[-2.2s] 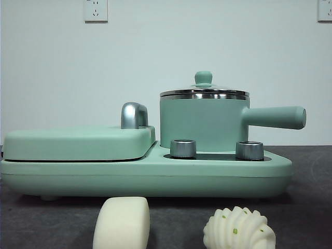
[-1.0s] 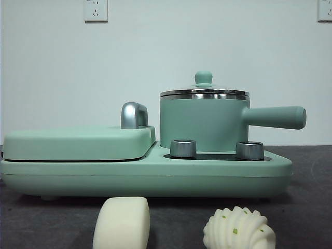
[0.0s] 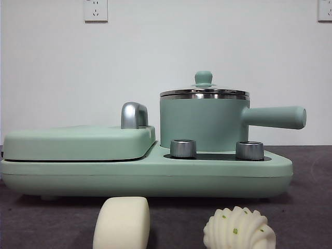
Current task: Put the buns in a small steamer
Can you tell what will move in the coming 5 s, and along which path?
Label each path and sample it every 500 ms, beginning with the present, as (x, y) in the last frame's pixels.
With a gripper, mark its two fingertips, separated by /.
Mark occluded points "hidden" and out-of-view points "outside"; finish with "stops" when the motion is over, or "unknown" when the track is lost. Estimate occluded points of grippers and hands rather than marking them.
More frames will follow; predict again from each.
glass lid with green knob: (204, 88) (204, 88) (204, 88) (204, 88) (204, 88) (204, 88) (205, 88) (205, 88) (192, 65) (159, 37) (101, 26)
left gripper: outside outside (79, 22)/(88, 14) (115, 15)/(122, 11) (171, 42)/(192, 30) (198, 71)/(221, 63) (198, 83)/(220, 78) (202, 82)/(216, 80) (190, 56)/(203, 53) (159, 22)/(172, 19) (114, 10)/(127, 8)
right gripper: outside outside (296, 2)/(299, 5) (298, 3)/(301, 7) (298, 3)/(301, 7) (298, 2)/(301, 6) (297, 2)/(300, 6) (297, 2)/(300, 6) (297, 2)/(300, 6) (287, 2)/(294, 10) (242, 12)/(258, 35)

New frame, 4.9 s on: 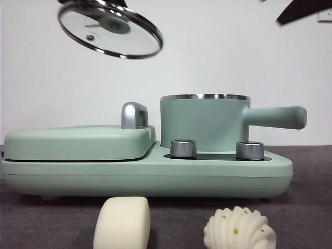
glass lid with green knob: (110, 30) (78, 18) (61, 19) (56, 21) stops
smooth white bun: (122, 225) (122, 225) (122, 225) (122, 225) (121, 225) (128, 196) (175, 65) (227, 22) (209, 60) hidden hidden
left gripper: (114, 10)/(127, 8) outside outside (61, 6)/(75, 3) stops
right gripper: (261, 0)/(279, 23) (193, 44)/(207, 65) (132, 161)/(156, 151) (97, 244)/(127, 226) (115, 248)/(130, 237) (124, 216)/(143, 203) (166, 66)/(200, 73) (216, 21)/(246, 30) (197, 70)/(222, 73) (186, 110)/(211, 111) (179, 103)/(210, 107)

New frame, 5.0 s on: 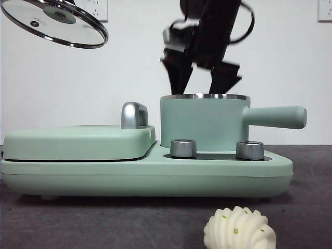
ridged bun with green flecks: (239, 230) (239, 230) (239, 230) (239, 230) (243, 230) (251, 195) (253, 38) (231, 21) hidden hidden hidden
right gripper: (178, 102)/(210, 107) (188, 42)/(221, 59) (227, 125)/(252, 129) (224, 183)/(248, 170) (226, 228)/(247, 212) (244, 213)/(260, 203) (239, 47)/(277, 43) (217, 26)/(247, 29) (207, 73)/(233, 73) (203, 113)/(228, 113) (200, 101)/(228, 104)

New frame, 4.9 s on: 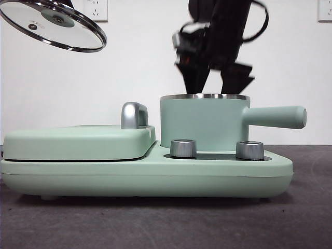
glass lid with green knob: (53, 24) (53, 24) (60, 26) (102, 36) (182, 59) (199, 80) (203, 85) (204, 87) stops
left gripper: (60, 9)/(73, 7) (60, 9)/(73, 7) (67, 10)/(80, 8) (105, 20)/(118, 17) (180, 47)/(194, 43) (196, 69)/(209, 66) (200, 76)/(213, 73) (202, 82)/(215, 80) (202, 83)/(215, 80) (201, 83)/(214, 80) (199, 83)/(218, 80)
right gripper: (196, 106)/(224, 109) (225, 61)/(255, 69) (262, 40)/(293, 51) outside outside outside outside outside outside outside outside

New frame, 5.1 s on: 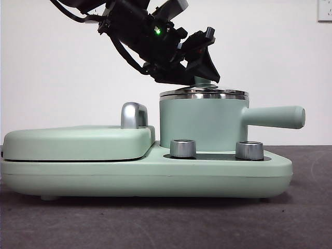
left gripper: (198, 83)/(219, 80) (173, 36)/(196, 25) (122, 24)/(145, 5) (80, 45)/(103, 24) (71, 49)/(87, 34) (74, 45)/(79, 41) (61, 40)/(65, 36) outside outside outside outside
right gripper: outside outside (286, 11)/(316, 31) (260, 17)/(291, 37) (254, 19)/(276, 33) (262, 22)/(267, 27) (263, 22)/(267, 27) (262, 22)/(266, 26) (263, 23)/(267, 27) (263, 22)/(267, 27) (278, 18)/(281, 22)

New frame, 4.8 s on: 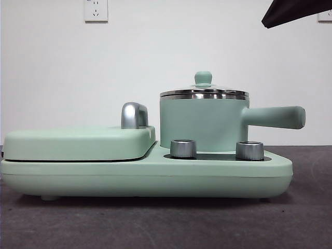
right gripper: (263, 22)/(267, 27) (289, 15)/(293, 19) outside outside outside outside outside outside outside outside outside

